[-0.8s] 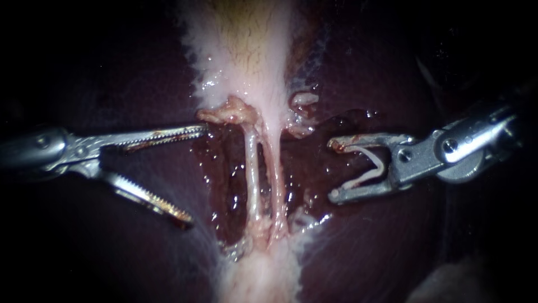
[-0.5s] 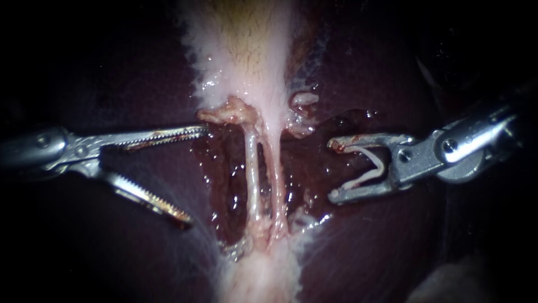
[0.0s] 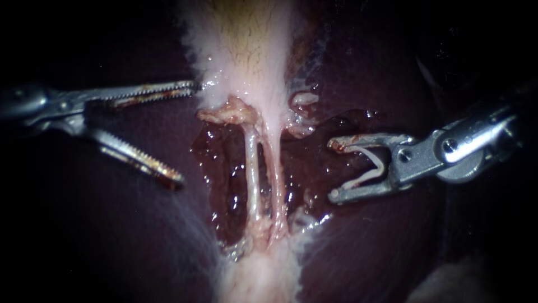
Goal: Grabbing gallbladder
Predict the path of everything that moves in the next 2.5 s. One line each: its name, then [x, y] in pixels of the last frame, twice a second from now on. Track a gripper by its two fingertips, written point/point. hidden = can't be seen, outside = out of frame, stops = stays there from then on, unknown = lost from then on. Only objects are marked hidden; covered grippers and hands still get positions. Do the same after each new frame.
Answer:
gallbladder: [245, 56] [245, 56] [245, 55] [245, 54] [238, 51] [230, 48]
left gripper: [198, 86]/[182, 185] [239, 82]/[231, 173] [238, 94]/[235, 152] [237, 107]/[239, 131] [227, 104]/[231, 115] [214, 94]/[218, 105]

